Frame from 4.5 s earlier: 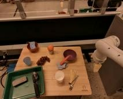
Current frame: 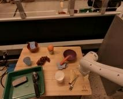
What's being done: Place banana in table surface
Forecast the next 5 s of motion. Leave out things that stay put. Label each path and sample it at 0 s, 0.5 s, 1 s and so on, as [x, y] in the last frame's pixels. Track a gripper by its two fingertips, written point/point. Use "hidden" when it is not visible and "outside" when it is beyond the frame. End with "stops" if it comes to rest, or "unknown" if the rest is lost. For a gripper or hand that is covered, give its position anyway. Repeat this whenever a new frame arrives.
robot's right gripper: [84, 81]/[76, 69] [83, 82]/[75, 70] [82, 83]/[74, 72] [81, 81]/[70, 72] [78, 79]/[65, 74] [78, 77]/[64, 76] [77, 77]/[65, 77] [77, 76]/[65, 77] [77, 75]/[65, 78] [76, 76]/[68, 78] [72, 76]/[71, 76]

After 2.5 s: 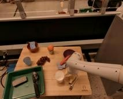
yellow banana: [72, 77] [72, 76] [72, 76] [72, 76] [72, 75] [72, 75] [71, 75] [72, 74] [72, 73] [72, 72] [72, 72]
robot's right gripper: [78, 77]/[64, 76] [77, 77]/[65, 77] [77, 76]/[65, 77] [77, 75]/[65, 78] [76, 76]/[68, 78] [72, 76]/[71, 76] [72, 74]/[71, 74] [72, 72]/[71, 73] [73, 72]/[72, 72] [73, 71]/[72, 71] [73, 71]/[72, 71]

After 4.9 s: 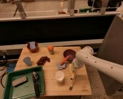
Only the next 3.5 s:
yellow banana: [72, 72] [72, 72] [72, 71] [72, 72] [71, 73] [72, 74] [72, 75] [73, 75]
robot's right gripper: [73, 71]/[72, 71] [73, 71]/[73, 71] [74, 71]/[73, 71] [73, 71]/[72, 72] [75, 71]/[68, 73] [77, 69]/[66, 73] [78, 68]/[68, 71] [78, 70]/[68, 73]

